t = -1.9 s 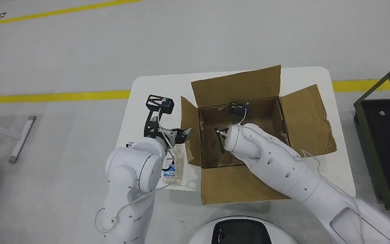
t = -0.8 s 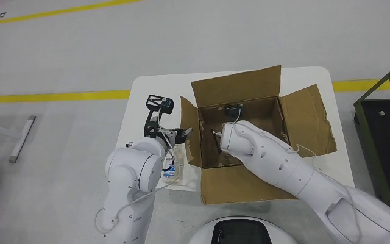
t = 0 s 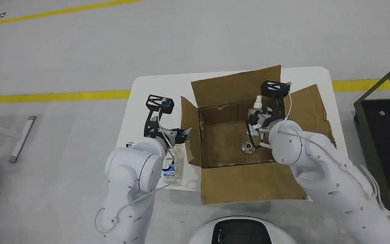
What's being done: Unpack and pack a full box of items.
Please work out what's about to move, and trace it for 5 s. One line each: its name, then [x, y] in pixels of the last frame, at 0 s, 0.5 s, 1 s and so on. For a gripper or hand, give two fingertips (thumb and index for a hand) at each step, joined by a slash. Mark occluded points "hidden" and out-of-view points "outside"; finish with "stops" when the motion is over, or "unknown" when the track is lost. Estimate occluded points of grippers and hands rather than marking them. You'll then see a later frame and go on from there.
small white-capped spray bottle: [256, 116] [267, 108] [287, 105] [302, 110] [349, 113] [350, 148] [338, 166] [328, 167] [321, 168] stops
robot's right gripper: [250, 112]/[258, 113] [251, 112]/[260, 113] [281, 99]/[291, 98] [297, 108]/[308, 106] [347, 100]/[359, 100] [347, 148]/[357, 149] [327, 163]/[336, 163] [314, 162]/[333, 162] [340, 135]/[363, 138] [331, 97]/[332, 97] [268, 127]/[268, 127]

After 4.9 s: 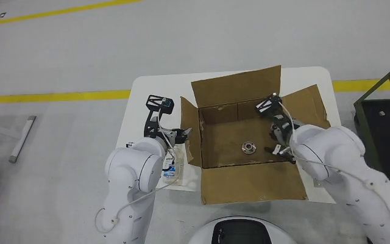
round metal flange: [249, 148] [249, 148] [249, 148] hidden hidden hidden hidden [262, 122] [348, 129] [344, 165] [335, 170]
robot's right gripper: [274, 124]/[274, 124] [265, 129]/[265, 129] [251, 141]/[251, 141] [243, 147]/[254, 140] [242, 149]/[254, 141] [242, 150]/[255, 142] [245, 146]/[249, 144] [259, 121]/[263, 120] [347, 126]/[354, 126] [344, 162]/[350, 163] [332, 169]/[340, 169]

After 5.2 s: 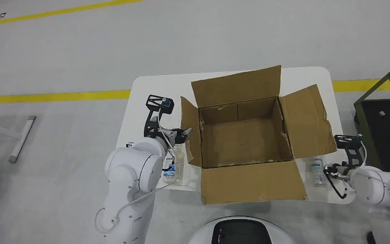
robot's left gripper: [153, 122]/[193, 131] [153, 122]/[193, 131] [153, 122]/[193, 131] [153, 122]/[193, 131] [153, 122]/[193, 131] [153, 122]/[193, 131] [153, 122]/[193, 131] [145, 118]/[188, 127] [113, 144]/[154, 150] [143, 162]/[178, 170] [146, 161]/[180, 170]
robot's right gripper: [327, 167]/[344, 169] [358, 132]/[358, 132] [343, 118]/[343, 118] [347, 102]/[347, 103] [337, 93]/[337, 93] [330, 97]/[331, 97] [327, 99]/[327, 99] stops

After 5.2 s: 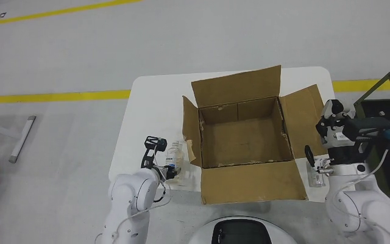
clear water bottle with blue label: [174, 163] [174, 163] [173, 163] [169, 159] [162, 152] [159, 144] [140, 131] [140, 106] [198, 127] [202, 131] [203, 134]
brown cardboard box: [246, 135] [246, 135] [246, 135] [246, 135] [246, 135] [235, 135] [218, 137] stops
robot's left gripper: [147, 163]/[181, 170] [154, 165]/[186, 171] [157, 166]/[185, 169] [162, 168]/[178, 169] [155, 159]/[172, 159] [151, 150]/[168, 150] [134, 138]/[152, 137] [134, 114]/[153, 113] [188, 133]/[207, 138] [194, 138]/[212, 143] [198, 134]/[216, 140]
robot's right gripper: [327, 99]/[327, 99] [327, 99]/[327, 99] [327, 99]/[327, 99] [369, 85]/[369, 85] [343, 106]/[369, 121] [307, 123]/[314, 125] [287, 131]/[287, 131] [283, 132]/[288, 133] [301, 120]/[336, 130] [327, 111]/[369, 121] [327, 112]/[373, 122]

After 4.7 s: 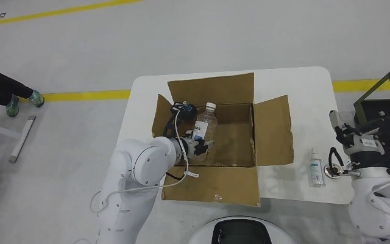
clear water bottle with blue label: [204, 132] [202, 134] [199, 137] [195, 140] [194, 143] stops
robot's left gripper: [194, 138]/[212, 143] [196, 135]/[214, 140] [191, 142]/[208, 143] [188, 144]/[204, 145] [178, 142]/[210, 145] [184, 123]/[221, 140] [162, 112]/[206, 126] stops
robot's right gripper: [328, 112]/[374, 121] [328, 112]/[374, 122] [329, 113]/[374, 123] [330, 113]/[376, 123] [336, 112]/[383, 123] [333, 119]/[380, 127] [341, 145]/[348, 145] [334, 148]/[334, 148] [328, 156]/[331, 156] [307, 157]/[352, 156] [299, 166]/[342, 164]

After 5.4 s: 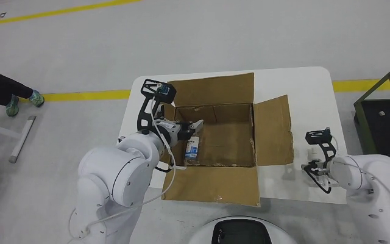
small white-capped spray bottle: [316, 168] [314, 168] [311, 167] [287, 157] [263, 147] [238, 137] [228, 137] [218, 137] [211, 139] [208, 141] [207, 143]
robot's left gripper: [160, 111]/[204, 124] [160, 111]/[204, 124] [160, 111]/[204, 124] [133, 103]/[182, 112] [103, 111]/[153, 111] [99, 113]/[148, 112] stops
robot's right gripper: [299, 168]/[335, 165] [301, 170]/[326, 168] [306, 170]/[318, 169] [308, 132]/[314, 134] [281, 126]/[286, 126] [231, 137]/[237, 137] [231, 138]/[237, 138] [213, 133]/[220, 133] [208, 140]/[215, 141] [201, 140]/[216, 142] [194, 131]/[208, 132]

